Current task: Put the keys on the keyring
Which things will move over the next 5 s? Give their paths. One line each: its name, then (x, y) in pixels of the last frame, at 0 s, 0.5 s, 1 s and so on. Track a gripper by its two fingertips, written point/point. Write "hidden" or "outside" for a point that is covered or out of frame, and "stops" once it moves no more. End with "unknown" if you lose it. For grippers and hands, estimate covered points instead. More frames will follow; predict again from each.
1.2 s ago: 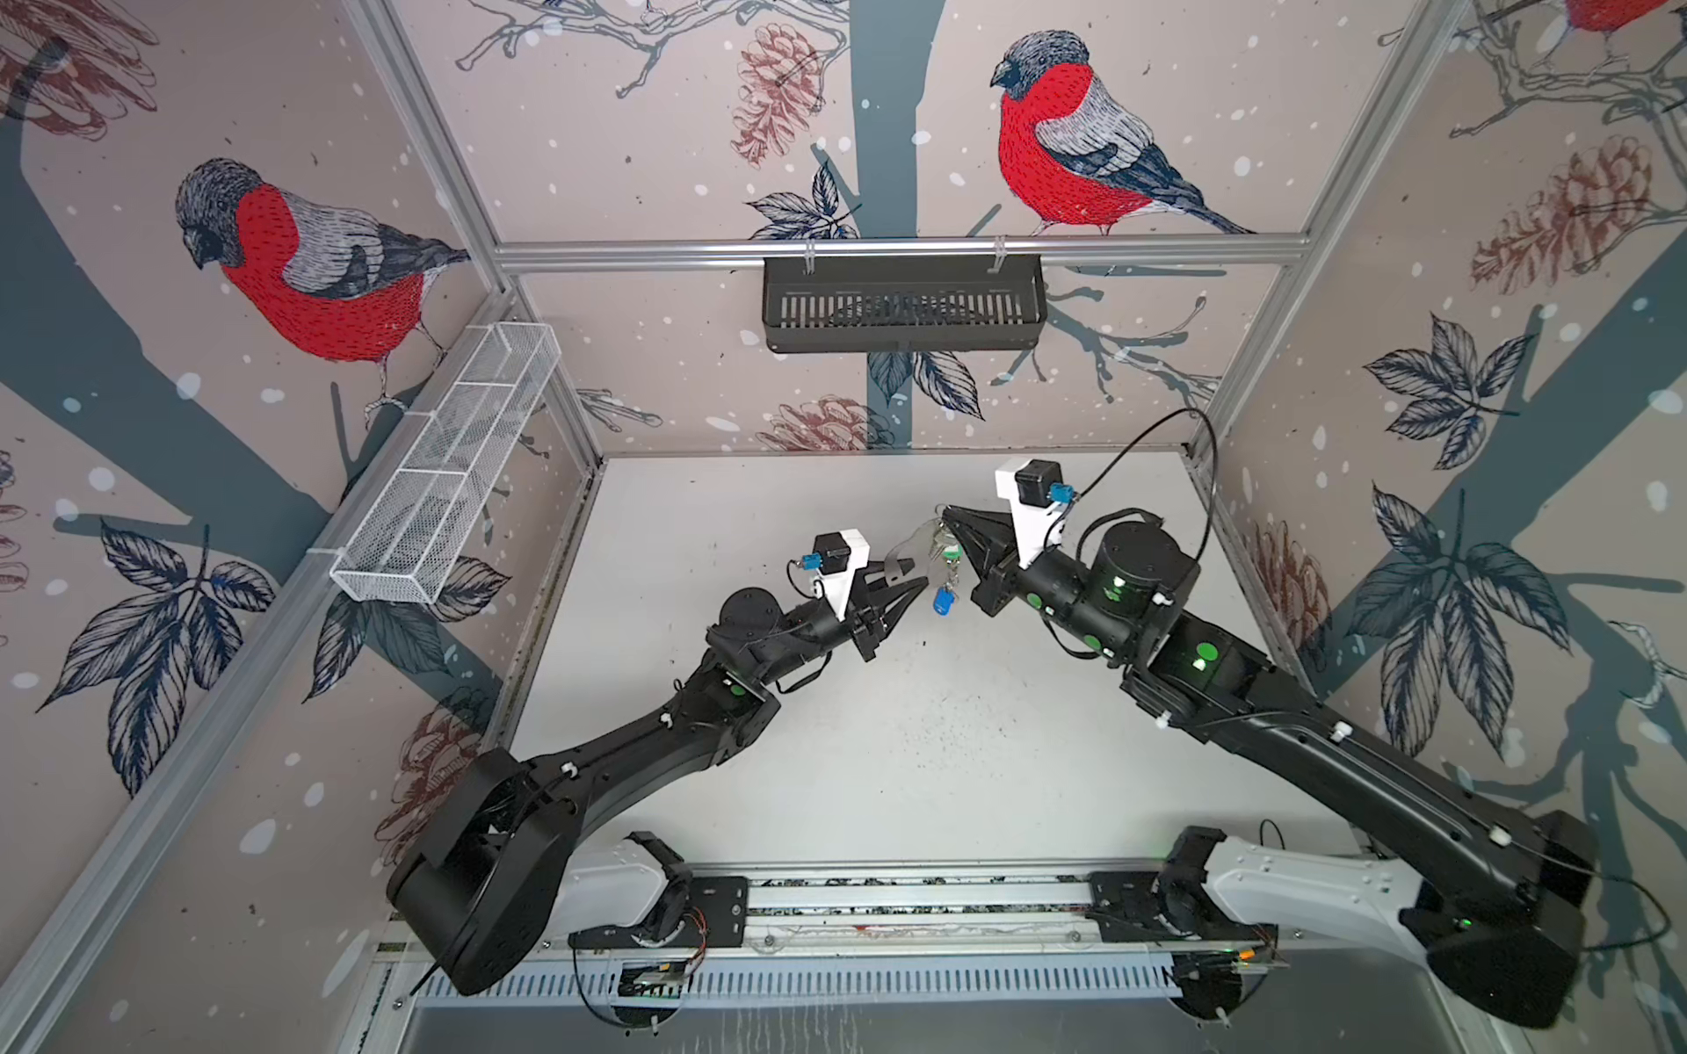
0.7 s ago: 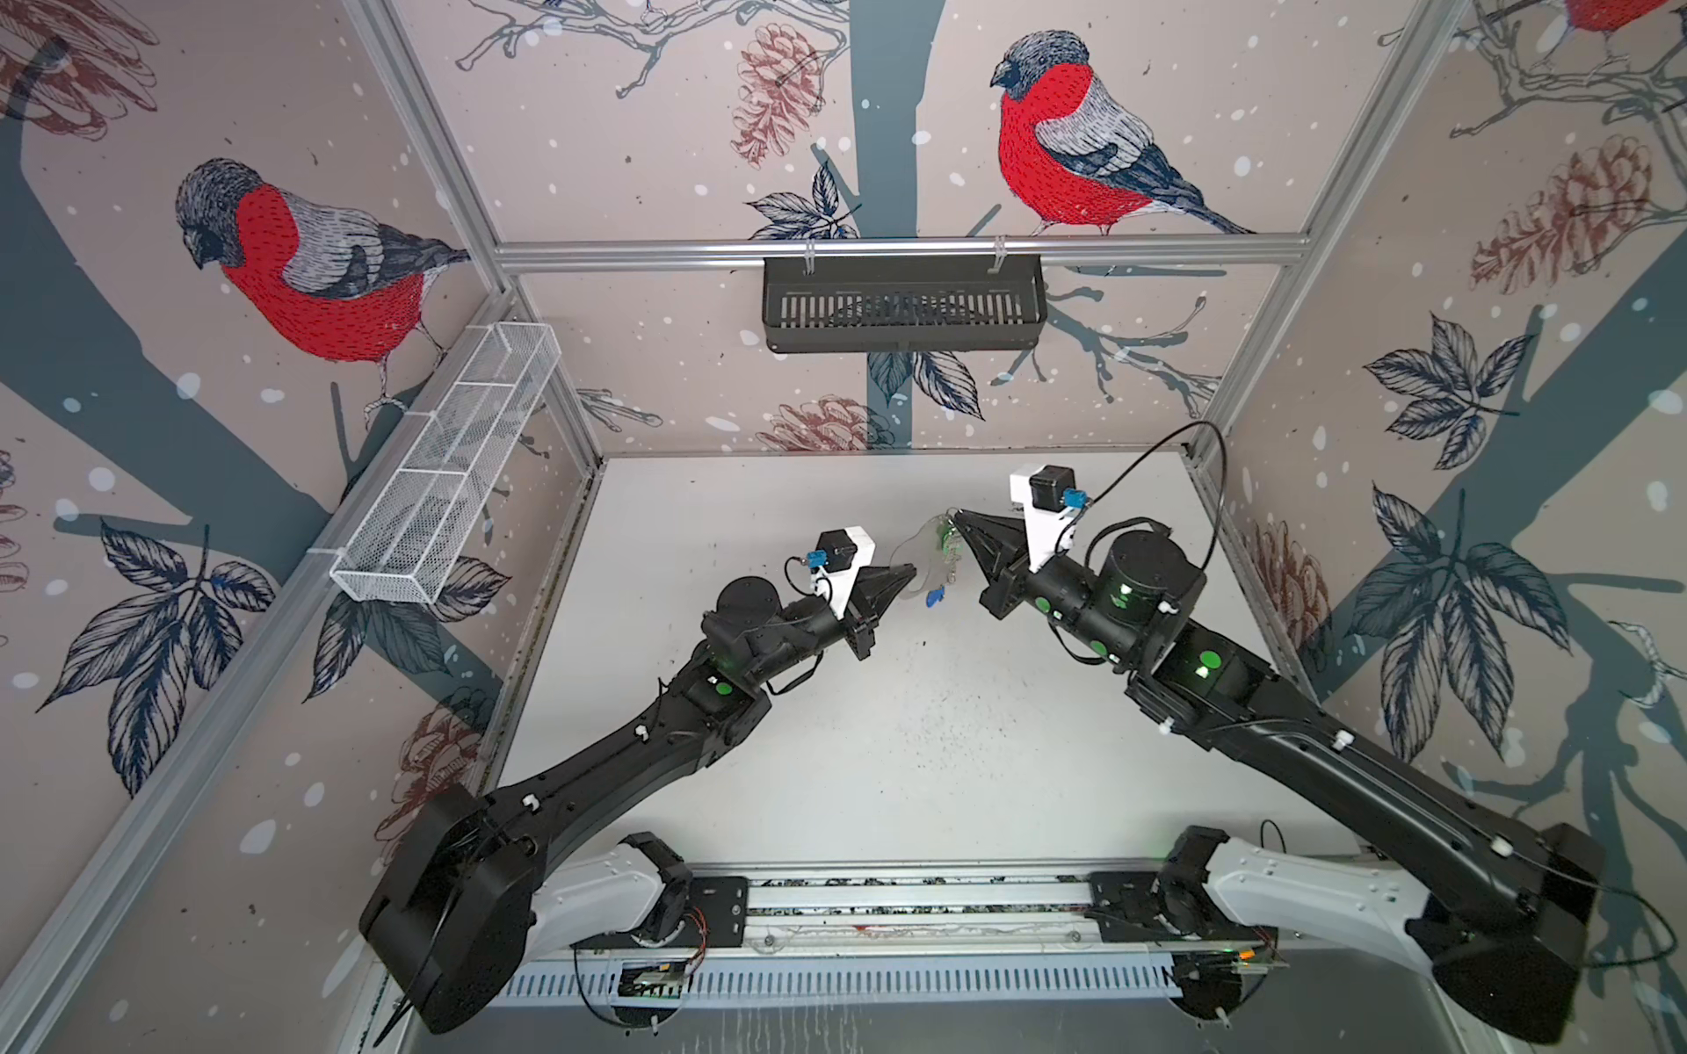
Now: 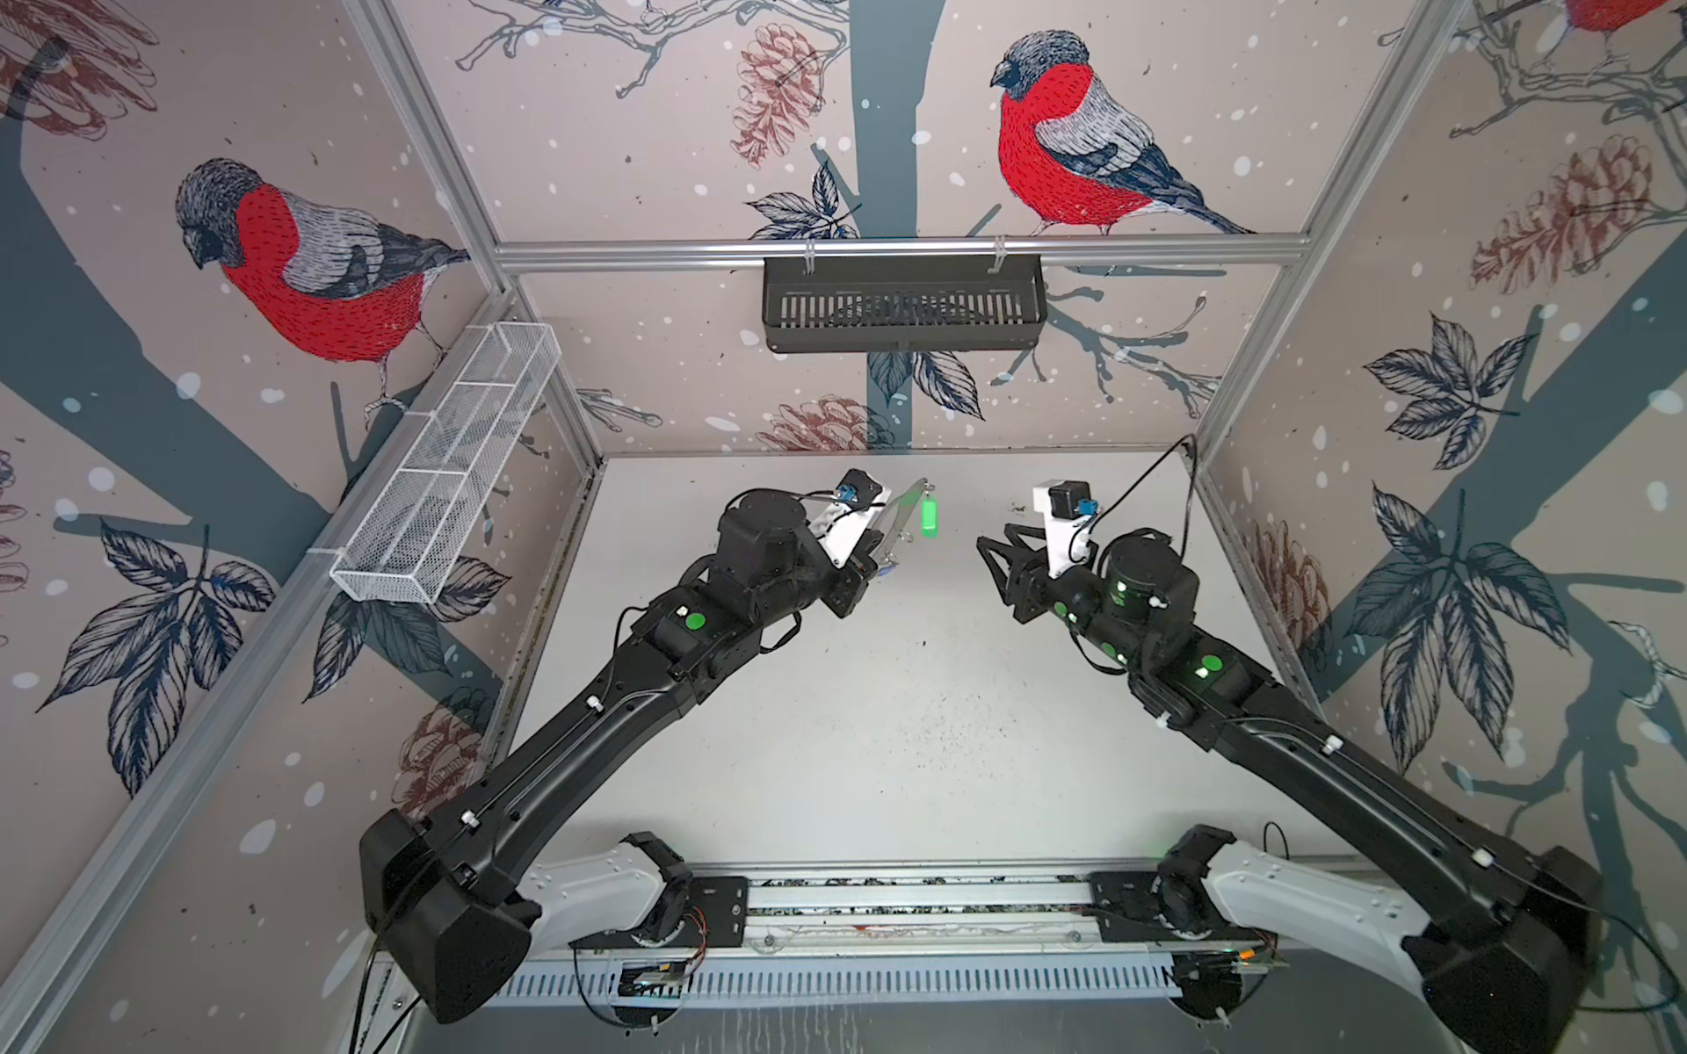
grey metal keyring plate: (896, 522) (878, 545) (849, 567) (851, 576) (874, 583) (863, 587) (836, 588) (818, 588) stops
key with green tag: (928, 514) (909, 535) (883, 561) hidden hidden (886, 580) (880, 577) (869, 573) stops
key with blue tag: (886, 567) hidden (820, 617) (822, 626) (856, 633) (870, 638) (857, 640) (843, 640) stops
robot's left gripper: (878, 535)/(879, 536) (860, 562)/(860, 562) (843, 573)/(843, 574) (836, 577)/(836, 577) (885, 578)/(885, 578) (864, 583)/(864, 583) (834, 578)/(835, 578) (810, 580)/(813, 580) (769, 570)/(798, 577) (752, 541)/(798, 551) (713, 530)/(769, 538)
robot's right gripper: (981, 541)/(1006, 529) (1002, 548)/(1032, 539) (1011, 550)/(1040, 544) (1019, 552)/(1048, 549) (1028, 550)/(1057, 548) (1029, 551)/(1058, 549) (1030, 553)/(1059, 552) (1035, 552)/(1064, 550) (1038, 556)/(1069, 555) (1054, 557)/(1100, 560) (1088, 540)/(1146, 552)

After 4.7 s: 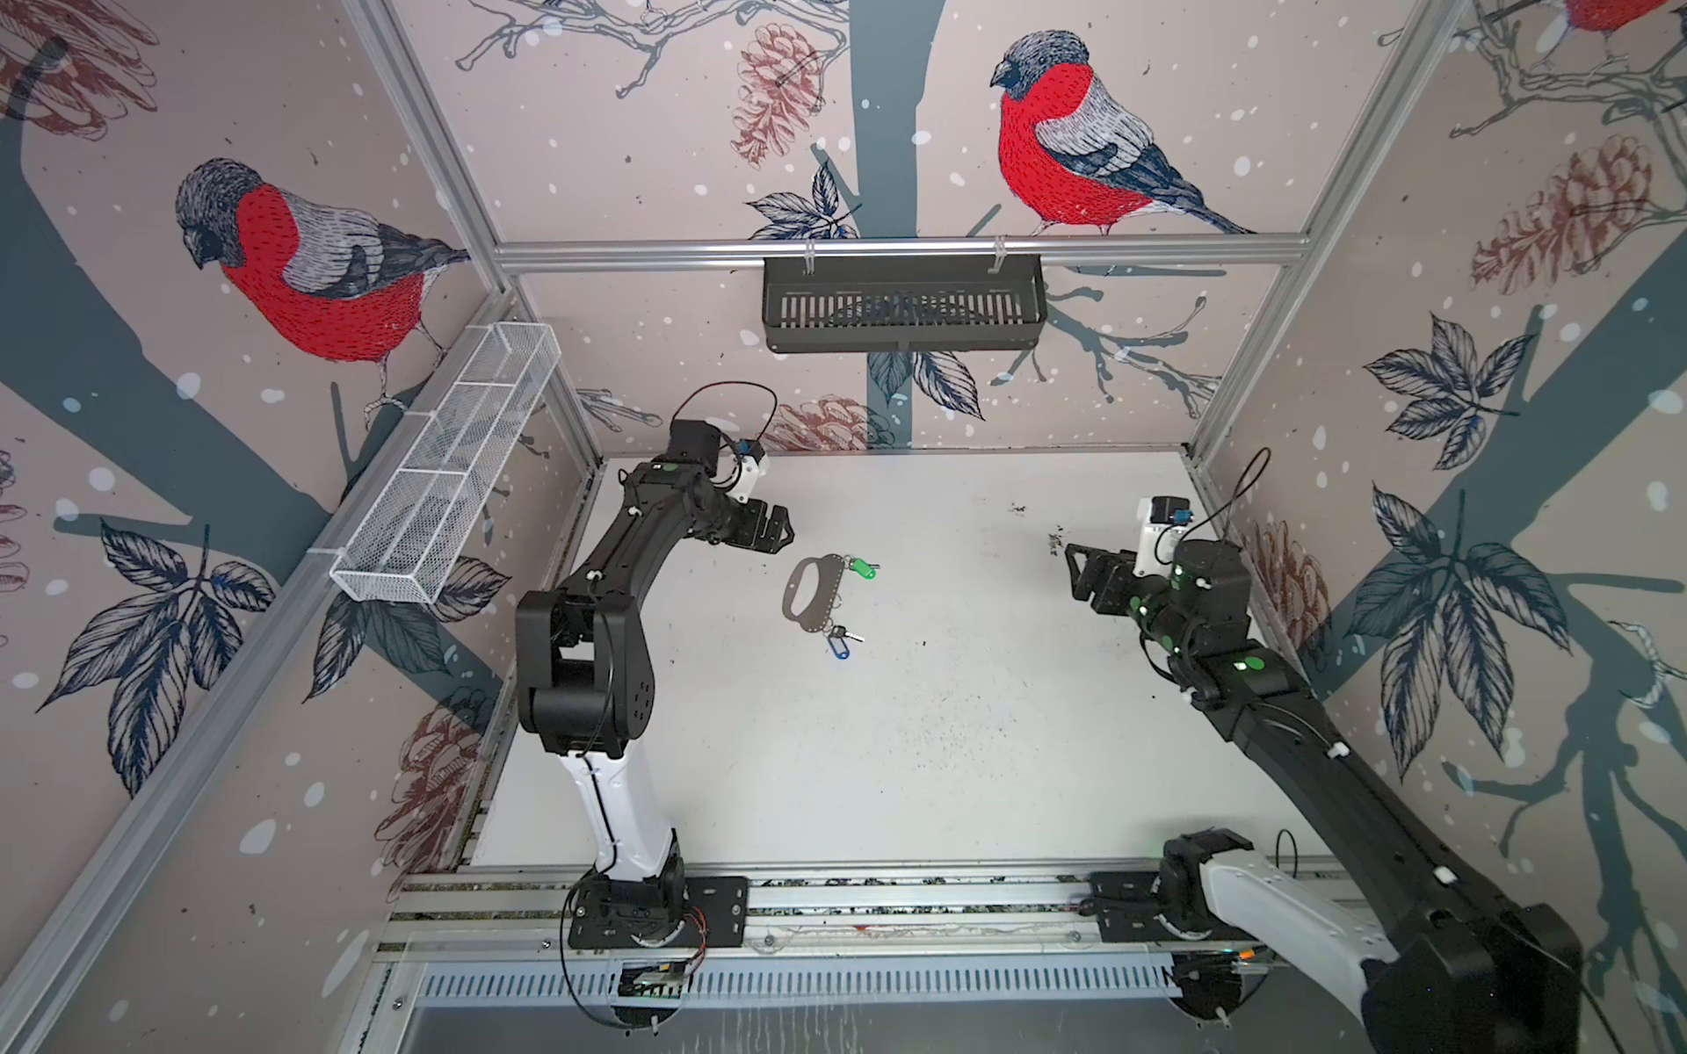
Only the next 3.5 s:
robot's left gripper: (741, 529)/(791, 538) (676, 545)/(737, 547) (643, 610)/(706, 602) (652, 591)/(715, 587) stops
robot's right gripper: (1070, 549)/(1119, 555) (1103, 533)/(1162, 549) (1131, 537)/(1194, 561) (1148, 553)/(1216, 572) (1141, 588)/(1207, 606) (1118, 593)/(1182, 603) (1102, 588)/(1165, 592) (1099, 586)/(1163, 589)

